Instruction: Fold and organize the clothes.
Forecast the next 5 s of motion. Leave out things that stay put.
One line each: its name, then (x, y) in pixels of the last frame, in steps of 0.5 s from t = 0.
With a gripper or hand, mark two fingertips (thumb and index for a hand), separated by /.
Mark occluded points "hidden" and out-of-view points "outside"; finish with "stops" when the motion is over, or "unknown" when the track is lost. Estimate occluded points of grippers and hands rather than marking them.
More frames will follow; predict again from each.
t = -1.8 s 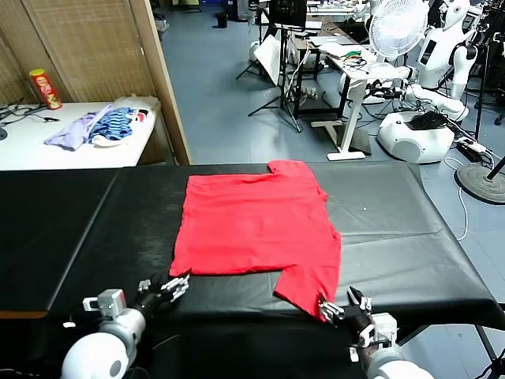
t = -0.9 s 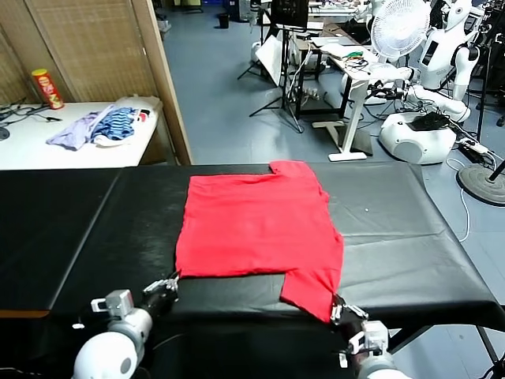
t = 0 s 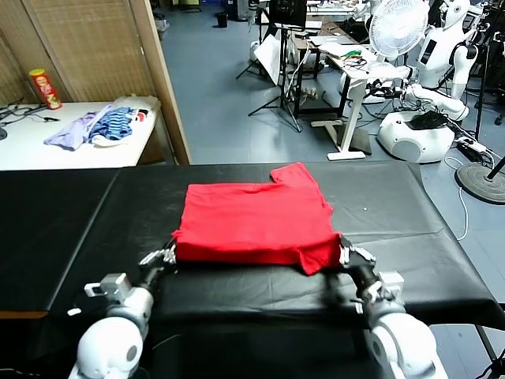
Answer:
red T-shirt: (258, 221) (256, 219) (256, 219) (255, 219) (250, 233) (248, 240) (246, 243) stops
human hand: outside outside outside outside outside outside (495, 159)/(492, 156) (489, 165)/(485, 161) (488, 169)/(484, 165) outside outside
robot's left gripper: (177, 238)/(179, 238) (166, 241)/(187, 240) (172, 255)/(192, 253) (171, 258)/(174, 258) (156, 279)/(159, 279) (125, 295)/(159, 294) (153, 223)/(181, 221) (165, 206)/(189, 203) (178, 203)/(182, 203) (175, 195)/(177, 195) (166, 208)/(168, 208)
robot's right gripper: (321, 219)/(318, 220) (337, 233)/(309, 239) (332, 249)/(321, 251) (335, 258)/(333, 258) (338, 280)/(326, 282) (358, 243)/(326, 248) (335, 187)/(309, 190) (312, 185)/(289, 188) (296, 190)/(293, 190) (297, 183)/(295, 183) (314, 205)/(312, 205)

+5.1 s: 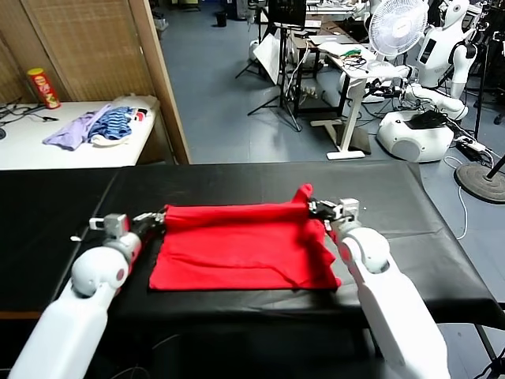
red T-shirt: (245, 246) (244, 257) (244, 260) (244, 260) (244, 260) (238, 257) (238, 257) (239, 258) (185, 253) (200, 253) (215, 253)
robot's left gripper: (163, 214)/(165, 214) (152, 237)/(154, 237) (139, 251)/(166, 254) (155, 237)/(181, 235) (164, 237)/(167, 237) (157, 232)/(167, 232) (147, 246)/(174, 244) (163, 255)/(166, 255) (106, 238)/(109, 239) (182, 237)/(185, 238) (231, 238)/(234, 238)
robot's right gripper: (317, 210)/(315, 211) (316, 236)/(312, 237) (347, 222)/(318, 227) (326, 221)/(301, 224) (314, 225)/(311, 225) (323, 228)/(307, 229) (337, 226)/(308, 228) (335, 225)/(305, 227) (338, 224)/(307, 226) (344, 231)/(312, 232) (341, 234)/(309, 236)

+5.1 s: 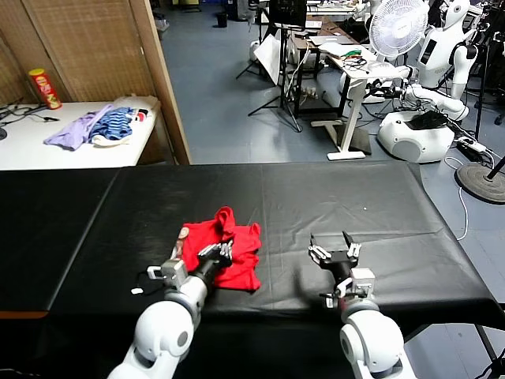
red T-shirt: (219, 253) (218, 254) (217, 254) (216, 254) (212, 253) (200, 249) (126, 236) (150, 241) (193, 254) (197, 252) (212, 244)
robot's left gripper: (233, 238)/(236, 238) (226, 239)/(252, 238) (175, 241)/(202, 239) (168, 249)/(189, 239) (180, 253)/(187, 246) (165, 241)/(168, 241) (92, 221)/(96, 221) (162, 229)/(165, 230) (225, 234)/(248, 241) (204, 232)/(234, 238) (187, 236)/(217, 240)
robot's right gripper: (338, 234)/(307, 236) (299, 226)/(270, 233) (273, 230)/(248, 244) (283, 221)/(254, 230) (297, 217)/(265, 224) (325, 232)/(292, 237) (324, 234)/(292, 238) (325, 239)/(293, 243) (288, 250)/(259, 255) (246, 251)/(228, 254) (250, 223)/(247, 224)

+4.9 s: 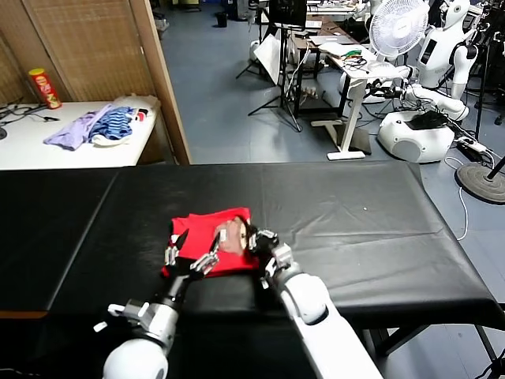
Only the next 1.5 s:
robot's left gripper: (191, 235)/(221, 240) (166, 244)/(196, 245) (145, 277)/(177, 278) (124, 309)/(160, 307)
robot's right gripper: (245, 229)/(242, 230) (289, 218)/(263, 233) (342, 262)/(307, 269) (366, 302)/(327, 303)

